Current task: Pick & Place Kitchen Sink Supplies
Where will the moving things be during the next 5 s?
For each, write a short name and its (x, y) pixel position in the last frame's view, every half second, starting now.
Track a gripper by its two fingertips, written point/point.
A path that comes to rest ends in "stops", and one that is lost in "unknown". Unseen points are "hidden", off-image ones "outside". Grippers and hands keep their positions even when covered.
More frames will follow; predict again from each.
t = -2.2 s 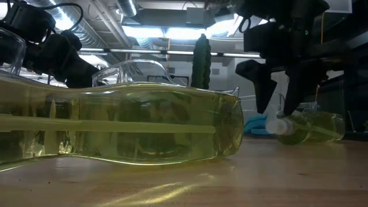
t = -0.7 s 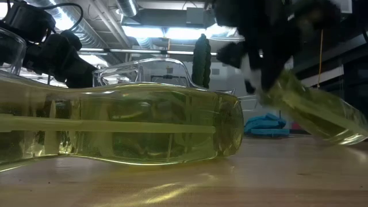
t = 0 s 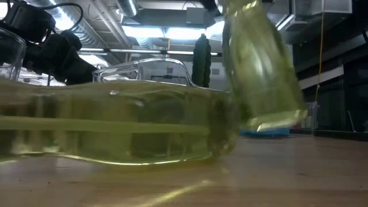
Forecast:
yellow soap pump bottle: (259, 62) (221, 28) (188, 50) (185, 85) (180, 90) stops
robot's right gripper: outside outside outside (178, 39)/(175, 41) (175, 38)/(172, 43) (165, 5)/(164, 15) outside outside (139, 9)/(118, 35) (80, 79)/(84, 79) (90, 128)/(92, 113)

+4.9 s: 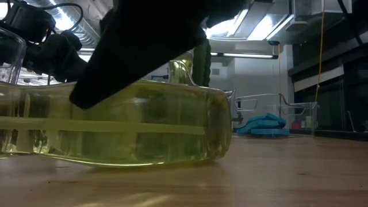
yellow soap pump bottle: (87, 123) (103, 124) (184, 127) (248, 128) (290, 112) (305, 82) (287, 76) (259, 22) (221, 12) (208, 43) (205, 70)
clear plastic bin: (163, 104) (171, 105) stops
robot's right gripper: (84, 124)/(87, 110) (148, 148)/(136, 132) (233, 139)/(205, 127) (316, 138)/(271, 125) (342, 133)/(303, 119) (332, 94)/(310, 89) (298, 88)/(280, 82) (258, 20)/(254, 21) (222, 4)/(227, 15) (206, 45)/(213, 53) (205, 73)/(215, 75)

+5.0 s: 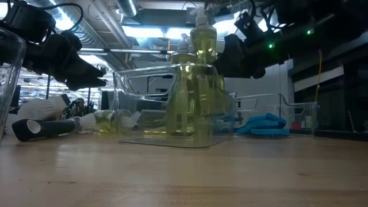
yellow soap pump bottle: (205, 70) (205, 81) (207, 86) (208, 88) (212, 89) stops
robot's right gripper: (205, 73)/(215, 75) (204, 80)/(215, 83) (202, 77)/(215, 78) (202, 69)/(215, 69) (212, 47)/(225, 53) (220, 42)/(230, 53) (213, 28)/(216, 38) (214, 14)/(213, 23) (236, 58)/(239, 60) (216, 71)/(213, 72) (208, 75)/(206, 76)

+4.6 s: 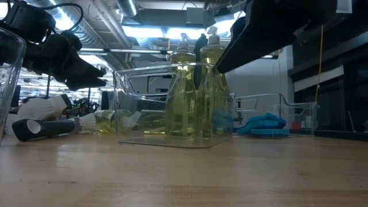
black-handled dish brush with white bristles: hidden hidden hidden hidden hidden hidden hidden hidden (345, 136) (330, 132) (311, 119)
robot's left gripper: (106, 84)/(103, 76) (106, 84)/(103, 76) (106, 84)/(103, 76) (106, 84)/(103, 76) (106, 84)/(103, 76) (106, 85)/(103, 77) (106, 84)/(103, 77) (106, 84)/(103, 77) (109, 74)/(107, 64) (112, 53)/(107, 37) (111, 28)/(101, 9)
robot's right gripper: (215, 75)/(211, 76) (203, 69)/(202, 70) (182, 49)/(182, 50) (242, 23)/(234, 53) outside outside outside outside outside outside outside

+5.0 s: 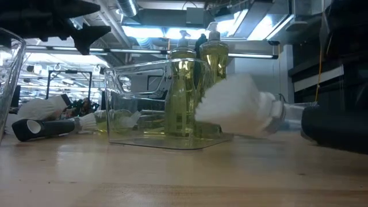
black-handled dish brush with white bristles: (311, 119) (311, 34) (261, 8) (221, 2) hidden (188, 5) (189, 6) (190, 7) (140, 12) (38, 14) hidden
robot's left gripper: (111, 28)/(101, 9) (115, 3)/outside outside outside outside outside outside outside outside outside outside
robot's right gripper: outside outside outside outside outside outside outside outside outside/(169, 2) outside/(172, 14) outside/(175, 22)

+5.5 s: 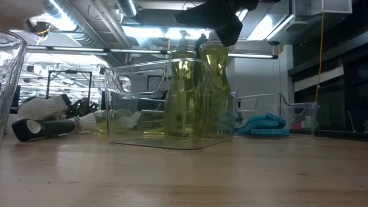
black-handled dish brush with white bristles: (9, 10) (14, 26) (32, 34) (32, 48) (26, 63) (23, 76) (20, 86) stops
clear plastic bin: (3, 86) (3, 86) (17, 97) (25, 99) stops
robot's left gripper: outside outside outside outside outside (50, 39)/(42, 14) (93, 56)/(94, 47) (91, 82)/(90, 79) (68, 87)/(61, 86) (59, 94)/(43, 94) (52, 107)/(29, 108)
robot's right gripper: outside/(175, 22) outside/(173, 19) (172, 36)/(174, 47) (187, 26)/(187, 34) (191, 30)/(191, 38) (192, 34)/(192, 41) (195, 39)/(192, 42) (195, 39)/(193, 43) (197, 42)/(195, 47) (207, 59)/(202, 63) (211, 52)/(208, 50)

